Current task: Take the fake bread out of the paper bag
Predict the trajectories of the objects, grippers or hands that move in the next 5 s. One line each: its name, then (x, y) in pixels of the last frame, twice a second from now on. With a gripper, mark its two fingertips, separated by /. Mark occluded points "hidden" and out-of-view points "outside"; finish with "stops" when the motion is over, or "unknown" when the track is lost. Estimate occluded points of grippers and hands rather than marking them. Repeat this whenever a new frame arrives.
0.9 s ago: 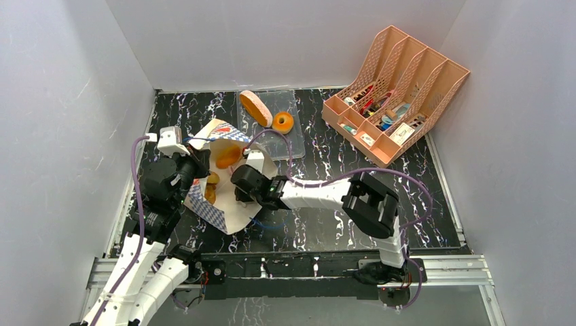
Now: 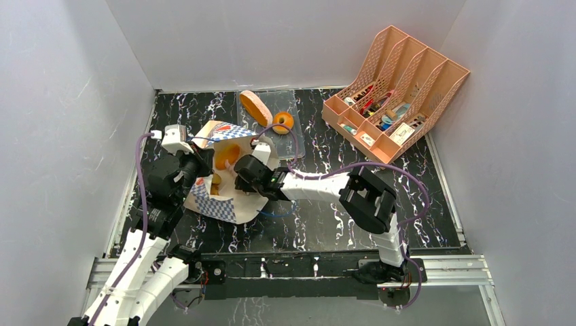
robot's right gripper: (238, 182)/(244, 182) (245, 179)/(251, 180) (256, 174)/(262, 175) (252, 173)/(258, 173) (249, 174)/(255, 174) (250, 178)/(256, 178) (249, 177)/(256, 178) (246, 172)/(252, 173) (241, 168)/(247, 168) (237, 171)/(241, 171) (248, 176)/(252, 176)

